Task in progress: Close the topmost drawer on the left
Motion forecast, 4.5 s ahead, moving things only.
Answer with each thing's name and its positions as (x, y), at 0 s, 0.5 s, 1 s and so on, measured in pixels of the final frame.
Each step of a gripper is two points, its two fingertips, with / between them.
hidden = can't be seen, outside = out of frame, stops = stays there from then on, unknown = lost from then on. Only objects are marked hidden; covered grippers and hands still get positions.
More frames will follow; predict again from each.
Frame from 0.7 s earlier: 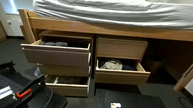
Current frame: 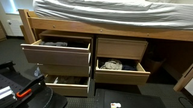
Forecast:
black robot gripper: outside outside (50, 22)/(43, 20) (52, 37)/(49, 34) (54, 55)/(56, 50) (56, 62)/(61, 56) (56, 74)/(63, 67) (61, 66)/(67, 58) (64, 60)/(68, 52) (64, 58)/(67, 50)

